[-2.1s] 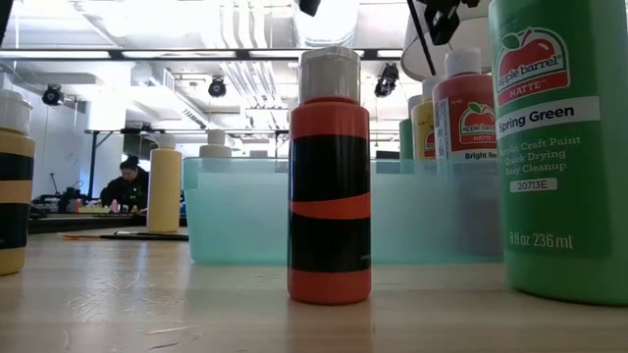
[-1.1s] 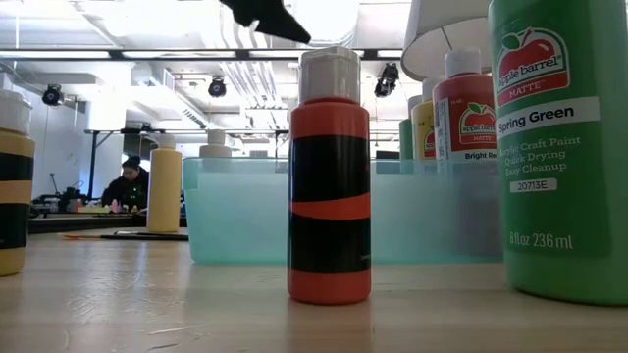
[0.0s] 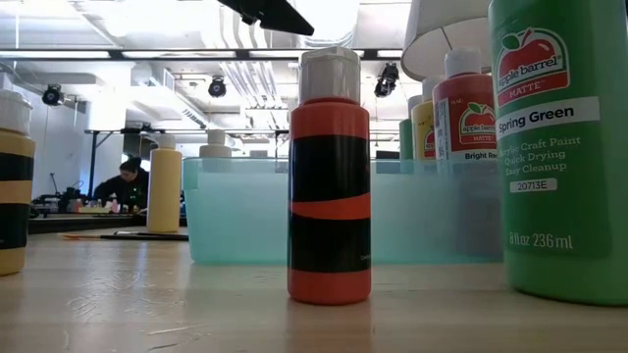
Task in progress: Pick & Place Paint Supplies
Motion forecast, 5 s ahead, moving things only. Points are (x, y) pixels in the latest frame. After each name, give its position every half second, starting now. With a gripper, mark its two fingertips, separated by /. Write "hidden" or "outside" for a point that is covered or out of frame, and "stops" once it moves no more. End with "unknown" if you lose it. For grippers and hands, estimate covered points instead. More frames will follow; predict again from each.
robot's left gripper: (308, 32)/(310, 31) (308, 33)/(311, 31) (309, 31)/(311, 30) (309, 29)/(312, 28) (309, 31)/(311, 29) (284, 86)/(286, 88) (282, 153)/(278, 156) (288, 182)/(279, 185) (295, 206)/(285, 208) (296, 224)/(287, 227) (299, 225)/(291, 228)
robot's right gripper: outside outside outside outside outside outside/(550, 20) (531, 16)/(523, 40) (530, 21)/(523, 42) (531, 25)/(523, 48) stops

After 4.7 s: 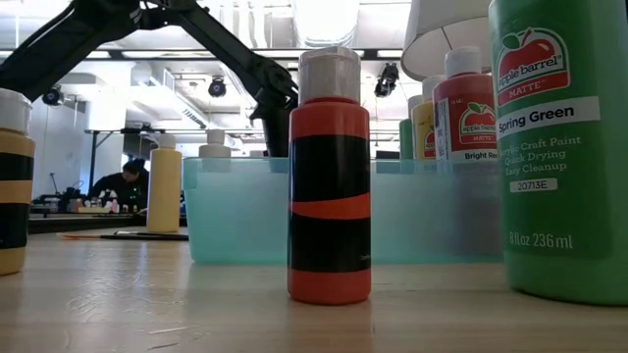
robot's right gripper: (531, 30)/(523, 50) (531, 29)/(523, 50) (531, 31)/(523, 50) (532, 30)/(523, 51) (531, 31)/(524, 50) (534, 29)/(525, 50) (536, 4)/(525, 23) (479, 6)/(469, 26) (402, 53)/(401, 68) (351, 97)/(356, 111) (329, 151)/(340, 162)

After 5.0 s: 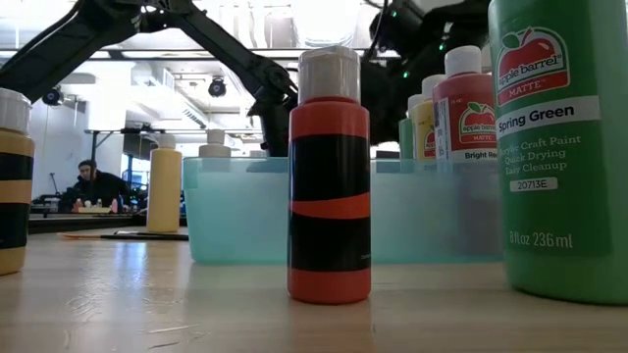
robot's left gripper: (290, 217)/(290, 217) (288, 217)/(288, 217) (284, 218)/(284, 218) (283, 218)/(283, 218) (281, 218)/(281, 218) (282, 215)/(282, 215) (288, 206)/(288, 206) stops
robot's right gripper: (329, 151)/(340, 162) (323, 185)/(335, 190) (320, 210)/(333, 213) (314, 211)/(327, 214) (313, 211)/(325, 215) (314, 213)/(326, 216) (318, 213)/(331, 215) (320, 215)/(332, 217) (304, 244)/(318, 245) (318, 241)/(319, 241) (319, 229)/(319, 229)

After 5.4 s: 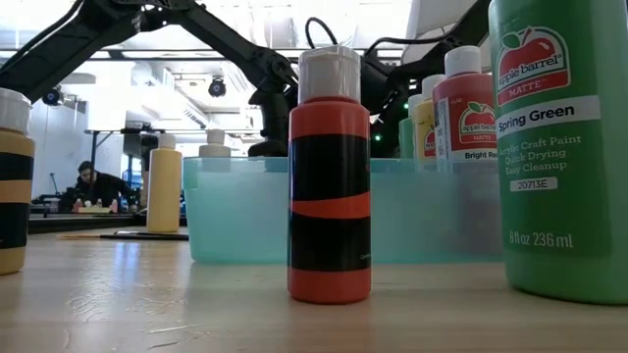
robot's left gripper: (287, 205)/(287, 205) (287, 205)/(287, 205) (300, 205)/(292, 203) (309, 205)/(299, 206) (312, 204)/(303, 204) (312, 201)/(311, 201) (310, 202)/(310, 202) (305, 201)/(304, 200) (317, 114)/(317, 114) (344, 21)/(343, 22) (364, 9)/(363, 10)
robot's right gripper: (324, 213)/(324, 213) (329, 211)/(329, 211) (330, 212)/(330, 212) (329, 210)/(329, 210) (323, 202)/(324, 202) (319, 196)/(320, 196) (322, 170)/(324, 171) (380, 126)/(385, 130) (422, 84)/(425, 92) (438, 68)/(439, 77) (437, 17)/(432, 39)

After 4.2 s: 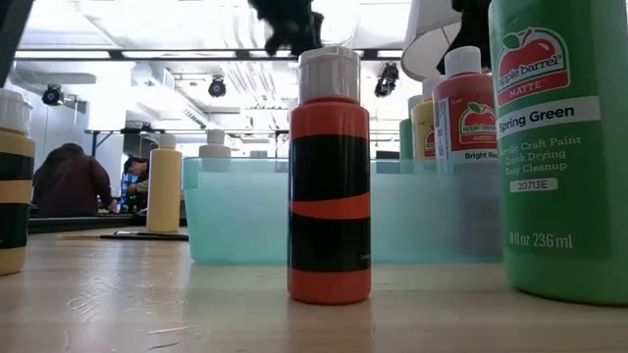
robot's left gripper: (330, 64)/(330, 64) (347, 15)/(346, 15) outside outside outside outside outside outside/(354, 8) outside (328, 13)/(328, 8) (330, 2)/outside
robot's right gripper: (432, 82)/(435, 89) (439, 43)/(438, 57) (432, 14)/(425, 40) (408, 3)/(400, 34) (388, 0)/(378, 36) (370, 1)/(365, 23) (364, 17)/(363, 18) (385, 21)/(385, 22) outside outside outside

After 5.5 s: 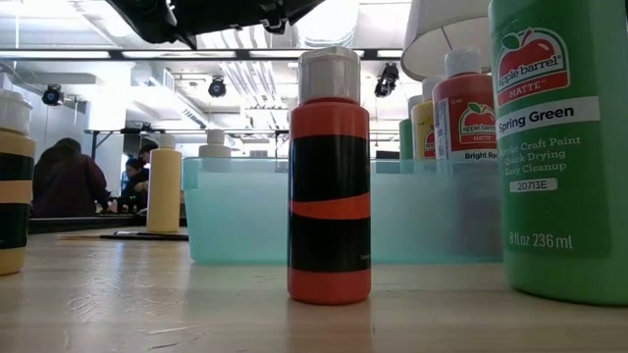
robot's left gripper: outside outside outside outside outside outside outside (334, 14)/(335, 10) (325, 32)/(325, 28) (277, 58)/(279, 56) (247, 87)/(251, 87)
robot's right gripper: outside outside outside outside outside outside outside (445, 33)/(445, 33) (456, 58)/(456, 58) (449, 76)/(449, 76) (445, 79)/(445, 80)

